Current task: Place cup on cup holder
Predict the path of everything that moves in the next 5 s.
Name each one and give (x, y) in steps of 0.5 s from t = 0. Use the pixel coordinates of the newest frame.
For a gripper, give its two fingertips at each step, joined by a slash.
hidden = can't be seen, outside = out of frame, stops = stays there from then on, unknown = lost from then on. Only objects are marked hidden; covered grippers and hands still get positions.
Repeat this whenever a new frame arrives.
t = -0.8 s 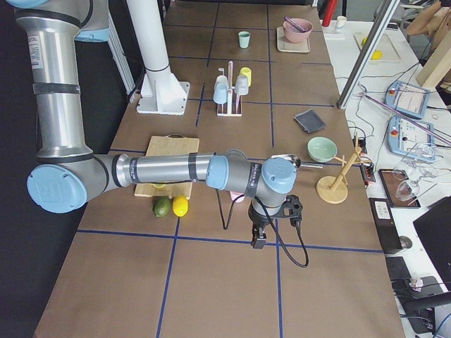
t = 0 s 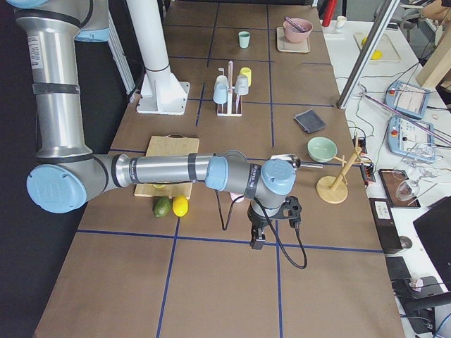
right gripper: (256, 249)/(256, 245) (256, 249)/(256, 245) (257, 248)/(257, 244) (260, 245)/(260, 241) (265, 234)/(264, 226) (270, 217)/(269, 202) (273, 201)/(272, 181) (263, 201)/(263, 180) (253, 200)/(253, 180) (247, 201)/(247, 180) (243, 202)/(244, 182)
left gripper: outside outside outside (254, 18)/(254, 15) (254, 23)/(255, 19) (254, 31)/(255, 25) (254, 39)/(255, 31) (251, 41)/(252, 33) (249, 43)/(249, 35) (245, 44)/(246, 35) (243, 44)/(244, 36)

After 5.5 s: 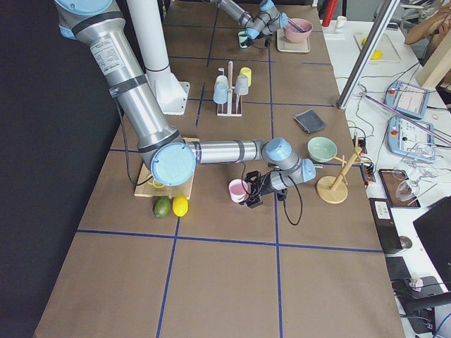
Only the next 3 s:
pink cup: (238, 190) (237, 191) (236, 191) (247, 182) (257, 172) (267, 162) (276, 151)
mint green cup: (244, 39) (243, 39) (243, 39) (249, 36) (256, 33) (262, 31) (266, 35)
right gripper: (240, 204)/(240, 184) (237, 204)/(238, 185) (234, 205)/(236, 186) (246, 194)/(246, 175) (258, 184)/(256, 165) (270, 173)/(265, 154) (283, 161)/(272, 143)
left gripper: (241, 45)/(242, 36) (240, 45)/(241, 36) (240, 44)/(241, 35) (245, 40)/(250, 33) (250, 36)/(259, 31) (255, 34)/(268, 30) (259, 39)/(273, 34)

